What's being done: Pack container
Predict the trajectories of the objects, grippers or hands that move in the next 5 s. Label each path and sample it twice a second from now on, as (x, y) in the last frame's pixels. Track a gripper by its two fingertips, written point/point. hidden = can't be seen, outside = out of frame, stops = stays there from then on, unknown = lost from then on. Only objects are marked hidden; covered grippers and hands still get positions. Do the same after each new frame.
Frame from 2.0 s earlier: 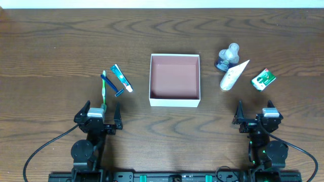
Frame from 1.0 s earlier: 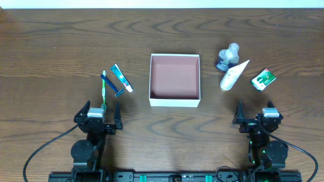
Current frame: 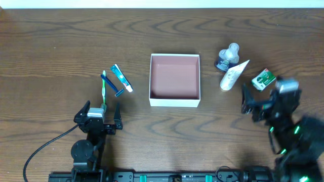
white cream tube: (233, 76) (233, 76) (233, 76) (233, 76) (231, 73) (231, 74) (204, 63) (178, 53) (169, 58) (164, 61) (161, 62)
robot's right gripper: (243, 85)/(275, 78) (231, 52)/(256, 46) (236, 50)/(255, 60) (231, 61)/(246, 69) (233, 67)/(235, 69) (236, 73)/(236, 73) (231, 56)/(231, 56) (186, 53)/(186, 53) (173, 55)/(173, 55) (167, 57)/(167, 57) (164, 56)/(164, 56)

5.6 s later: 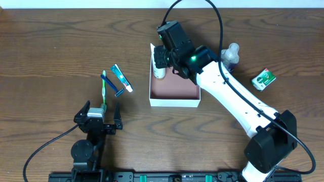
robot's right gripper: (157, 54)/(165, 53) (162, 57)/(163, 57) (155, 55)/(167, 56) (153, 50)/(172, 50) (229, 35)/(255, 42) (231, 50)/(253, 54) (224, 55)/(241, 55) (225, 50)/(239, 50) (224, 48)/(238, 47) (226, 50)/(233, 50) (228, 50)/(231, 50)

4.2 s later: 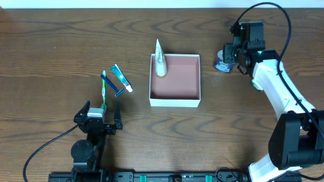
clear blue pump bottle: (226, 59) (226, 60) (227, 56) (214, 52) (189, 51) (181, 55) (179, 56) (177, 58) (176, 59) (176, 61) (177, 64)
robot's right gripper: (224, 50)/(235, 50) (226, 49)/(233, 49) (229, 50)/(232, 50) (216, 32)/(220, 32) (194, 35)/(198, 33) (176, 43)/(179, 42) (174, 43)/(177, 42) (172, 46)/(175, 44) (171, 48)/(174, 47) (170, 48)/(175, 46) (168, 49)/(177, 44)

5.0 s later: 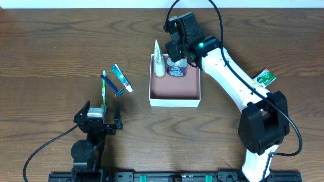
green and white soap box: (263, 80) (263, 80) (263, 80) (263, 80) (263, 80) (263, 80) (263, 80) (263, 80) (259, 77) (239, 53) (217, 53)
robot's right gripper: (168, 49)/(177, 44) (165, 47)/(178, 40) (211, 33)/(240, 35) (265, 57)/(287, 75) (258, 71)/(275, 88) (259, 73)/(275, 90) (257, 76)/(273, 91) (258, 79)/(268, 88) (253, 76)/(262, 84) (237, 48)/(247, 53) (201, 55)/(211, 58)

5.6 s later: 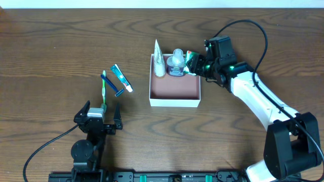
green and white soap box: (192, 63) (191, 72) stops
robot's left gripper: (90, 102)/(118, 106) (90, 102)/(118, 106) (90, 102)/(118, 106) (90, 102)/(118, 106) (90, 102)/(118, 106) (88, 103)/(117, 106) (91, 109)/(117, 108) (97, 96)/(122, 93) (106, 94)/(122, 87) (104, 85)/(119, 77) (107, 89)/(120, 80)
robot's right gripper: (188, 64)/(198, 67) (184, 62)/(198, 68) (182, 61)/(197, 66) (207, 47)/(225, 56) (264, 49)/(282, 68) (286, 57)/(304, 80) stops

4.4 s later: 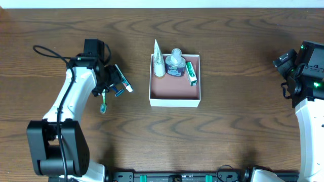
robot's left gripper: (104, 86)/(120, 78) (106, 89)/(120, 80) (109, 88)/(120, 81) (110, 88)/(119, 82) (113, 85)/(113, 84) (114, 89)/(114, 88) (131, 73)/(131, 73) (187, 90)/(187, 91) (179, 95)/(179, 96) (176, 88)/(174, 100) (186, 82)/(183, 98)

